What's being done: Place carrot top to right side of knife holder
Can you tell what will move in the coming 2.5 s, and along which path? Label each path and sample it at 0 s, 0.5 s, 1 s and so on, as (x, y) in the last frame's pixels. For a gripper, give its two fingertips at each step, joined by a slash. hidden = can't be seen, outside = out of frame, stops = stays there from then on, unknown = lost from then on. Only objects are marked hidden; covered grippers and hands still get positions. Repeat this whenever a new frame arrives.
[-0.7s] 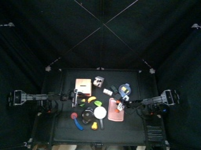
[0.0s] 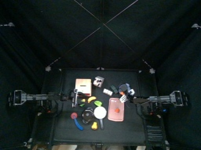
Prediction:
right gripper: (120, 95)/(123, 91) (119, 93)/(122, 90) (118, 91)/(122, 88) (114, 90)/(117, 86) (109, 88)/(112, 84) (105, 86)/(107, 82)

